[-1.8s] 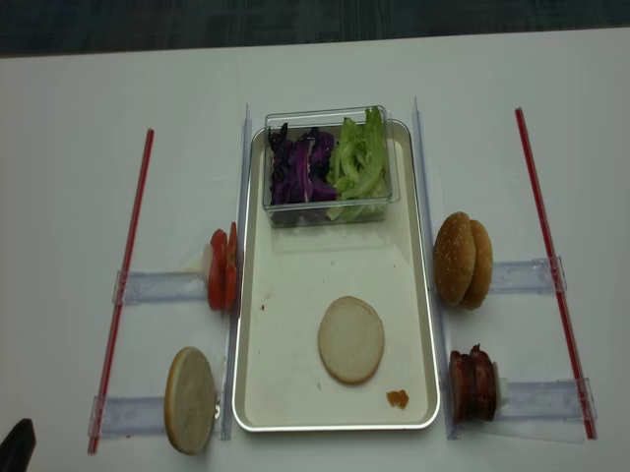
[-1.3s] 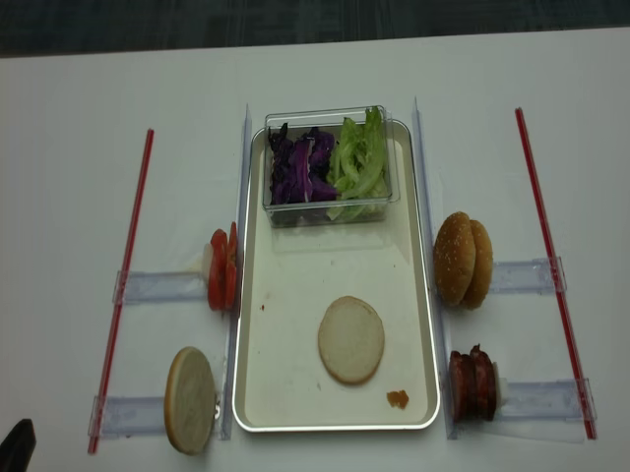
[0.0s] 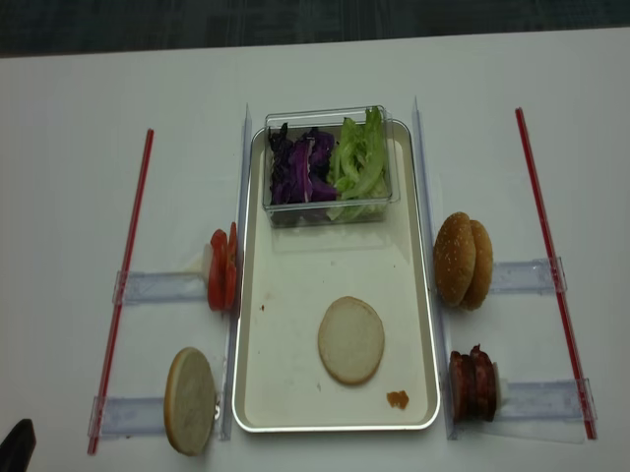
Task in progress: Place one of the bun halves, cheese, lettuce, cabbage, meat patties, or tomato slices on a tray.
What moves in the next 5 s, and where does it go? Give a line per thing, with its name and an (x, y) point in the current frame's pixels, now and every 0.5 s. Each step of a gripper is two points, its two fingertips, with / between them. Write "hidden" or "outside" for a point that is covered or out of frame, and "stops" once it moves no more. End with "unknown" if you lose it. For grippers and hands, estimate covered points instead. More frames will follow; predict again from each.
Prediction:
black robot gripper: (0, 429)/(28, 420) (0, 420)/(24, 411) (0, 405)/(51, 396) (18, 376)/(62, 361) (35, 348)/(73, 326) (53, 325)/(87, 304) (70, 309)/(104, 299) (84, 284)/(121, 283) (88, 243)/(128, 242) (135, 222)/(176, 224) (197, 205)/(236, 211)

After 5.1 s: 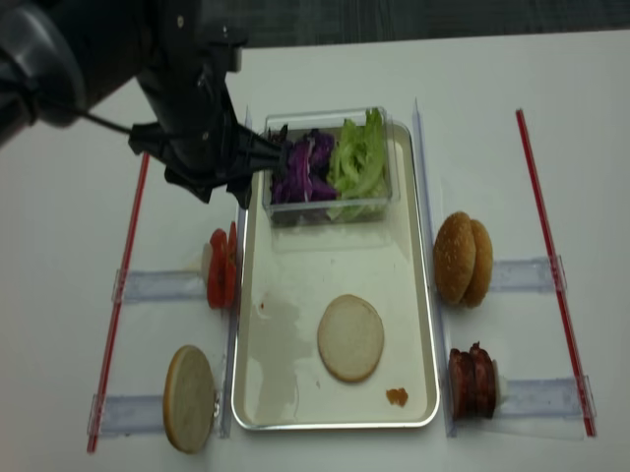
black robot gripper: (207, 203)/(246, 208) (214, 229)/(250, 231) (220, 251)/(250, 253) (222, 258)/(251, 261) (222, 263)/(251, 268) (221, 262)/(249, 265) (222, 263)/(246, 266) (223, 264)/(243, 267) (225, 266)/(238, 268) stops

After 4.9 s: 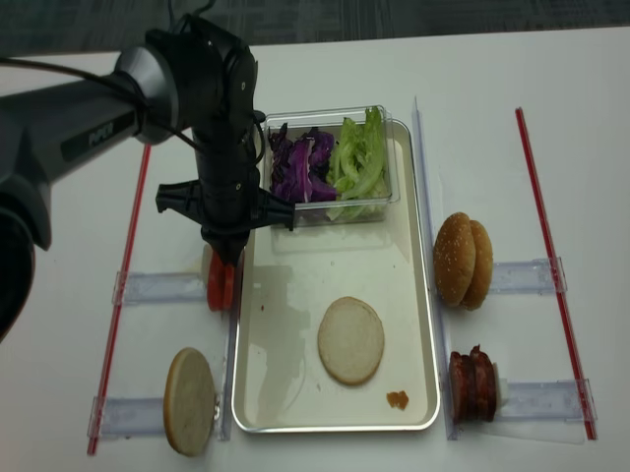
red tomato slice: (230, 267) (230, 265) (231, 247) (233, 219) (231, 239) (263, 268) (307, 292) (332, 305) (345, 310) (354, 323) (352, 326)
black robot gripper: (228, 265)/(235, 266) (228, 262)/(235, 264) (227, 237)/(233, 238) (227, 212)/(234, 213) (223, 234)/(231, 235) (255, 266)/(262, 265) (299, 293)/(305, 290) (323, 308)/(330, 304) (336, 315)/(342, 311) (343, 326)/(349, 322) (342, 329)/(348, 325)

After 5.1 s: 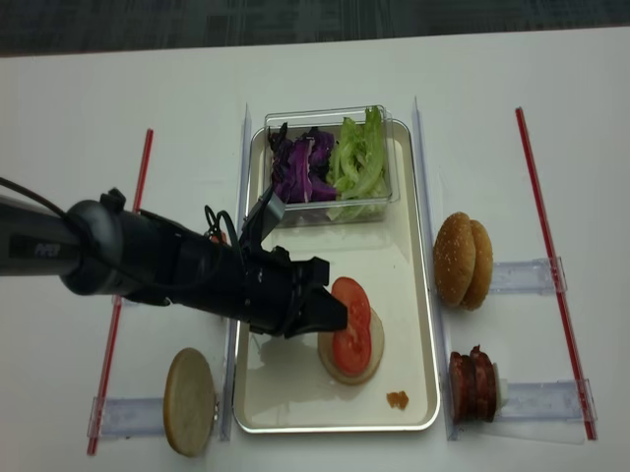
red tomato slice: (350, 326) (351, 338) (349, 341) (349, 343) (349, 341) (346, 343) stops
black robot gripper: (342, 329)/(348, 325) (341, 342)/(348, 338) (337, 345)/(353, 335) (335, 346)/(358, 331) (333, 340)/(357, 326) (319, 329)/(344, 319) (305, 317)/(332, 310) (277, 284)/(307, 283) (245, 256)/(277, 259) (219, 243)/(252, 246) (189, 231)/(222, 233)

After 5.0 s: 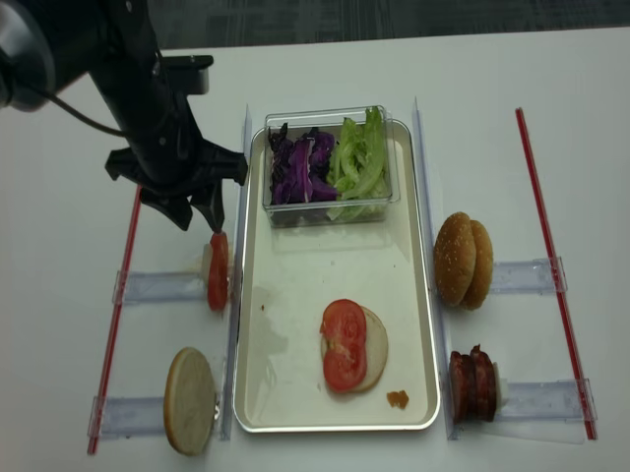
black robot gripper: (185, 230)/(218, 232) (126, 219)/(161, 217) (93, 219)/(128, 213) (86, 231)/(122, 226) (61, 243)/(106, 240) (39, 282)/(90, 280) (30, 326)/(82, 314) (23, 390)/(79, 361) (22, 442)/(79, 416) (23, 433)/(82, 414) (17, 425)/(76, 410)

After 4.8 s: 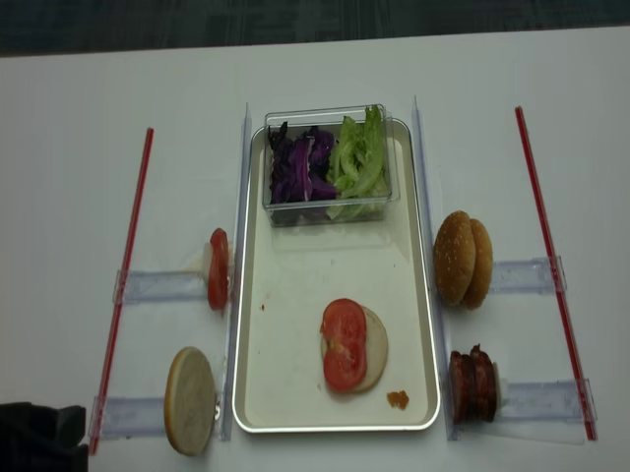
black robot gripper: (22, 427)/(81, 410) (12, 423)/(71, 409) (2, 419)/(61, 408) (0, 425)/(51, 416) (0, 425)/(51, 416) (0, 432)/(46, 423) (0, 429)/(41, 420) (0, 426)/(37, 417) stops

